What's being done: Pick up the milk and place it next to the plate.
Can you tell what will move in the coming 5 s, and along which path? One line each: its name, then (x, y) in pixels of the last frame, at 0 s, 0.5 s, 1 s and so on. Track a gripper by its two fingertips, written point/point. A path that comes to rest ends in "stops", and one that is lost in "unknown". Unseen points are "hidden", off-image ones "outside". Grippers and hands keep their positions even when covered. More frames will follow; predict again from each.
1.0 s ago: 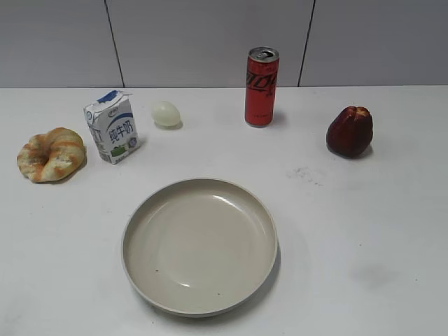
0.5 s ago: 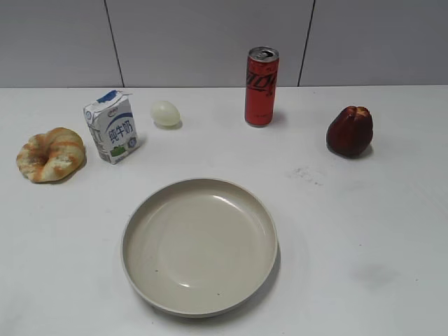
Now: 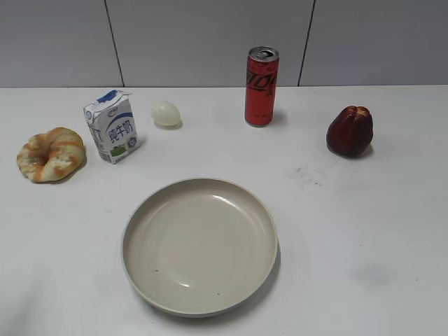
white and blue milk carton: (112, 127) (112, 127) (112, 127) (115, 118) (122, 97) (179, 97) (275, 141) (309, 191) (303, 200) (306, 203) (307, 204)
robot's left gripper: outside (12, 79)/(54, 91) (78, 101)/(110, 112) (103, 133)/(123, 140) (105, 131)/(118, 136) (160, 82)/(173, 89) (277, 155)/(297, 162) (294, 193)/(316, 199) (287, 204)/(308, 210) (280, 197)/(319, 208) (220, 65)/(269, 73)

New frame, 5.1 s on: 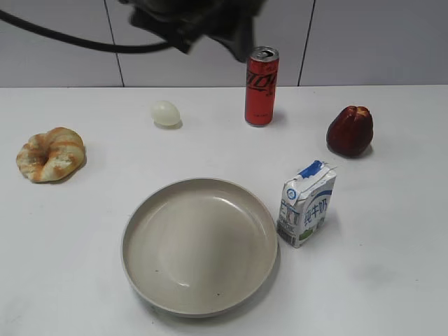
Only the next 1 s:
robot's left gripper: (179, 46)/(227, 57) outside/(21, 68) outside

